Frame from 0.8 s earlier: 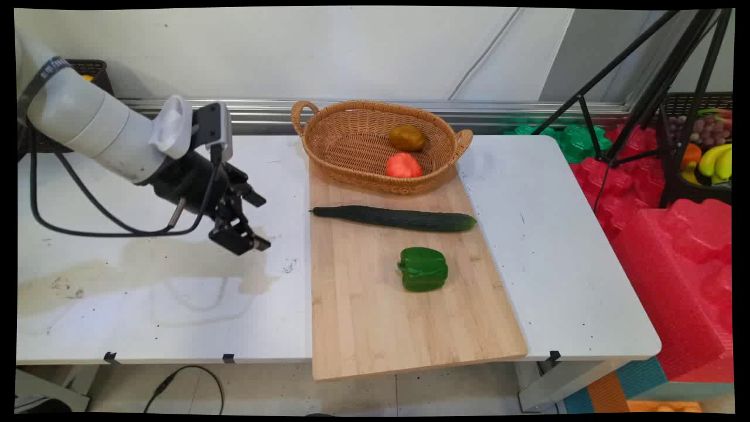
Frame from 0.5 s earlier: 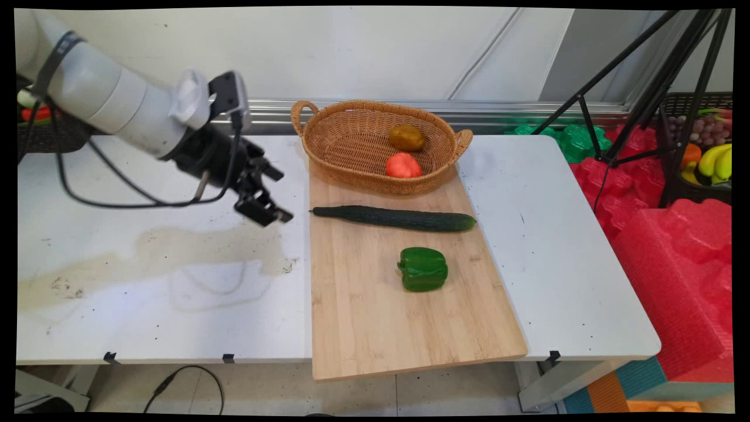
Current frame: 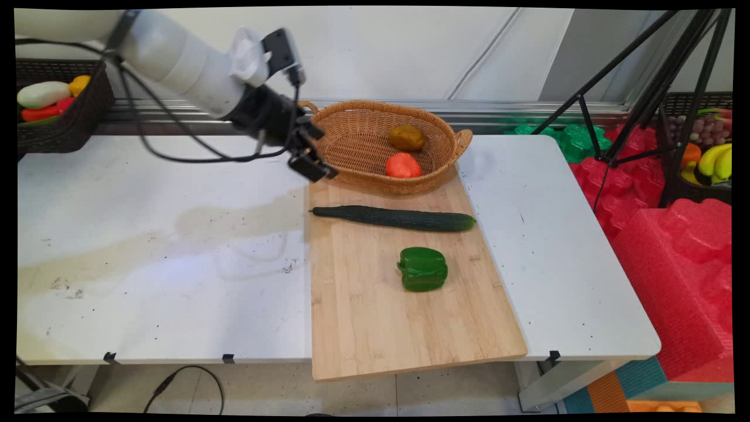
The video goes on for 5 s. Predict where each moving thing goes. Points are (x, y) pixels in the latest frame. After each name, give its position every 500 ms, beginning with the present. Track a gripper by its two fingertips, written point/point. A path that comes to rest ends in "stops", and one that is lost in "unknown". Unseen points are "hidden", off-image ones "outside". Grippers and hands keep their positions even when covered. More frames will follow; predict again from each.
brown potato: (407, 138) (407, 138) (407, 138) (407, 138) (407, 138) (407, 138) (405, 138) (402, 135) (401, 123) (400, 113) (390, 141)
black robot gripper: (335, 175)/(322, 136) (367, 147)/(353, 110) (384, 139)/(373, 103) (396, 137)/(389, 104) (401, 145)/(397, 116) (402, 150)/(404, 122) (403, 150)/(407, 126) (403, 145)/(406, 125) (402, 134)/(406, 114) (402, 124)/(405, 103) (397, 156)/(404, 128)

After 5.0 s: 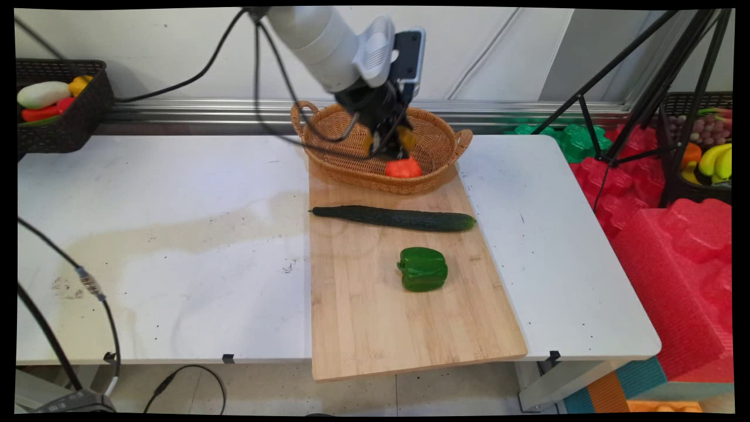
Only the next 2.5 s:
brown potato: (390, 141) (372, 192) (353, 249) (350, 283) (354, 303) (362, 316)
black robot gripper: (397, 156)/(404, 128) (373, 214)/(389, 182) (358, 274)/(376, 241) (355, 308)/(375, 274) (358, 327)/(378, 295) (364, 338)/(384, 307)

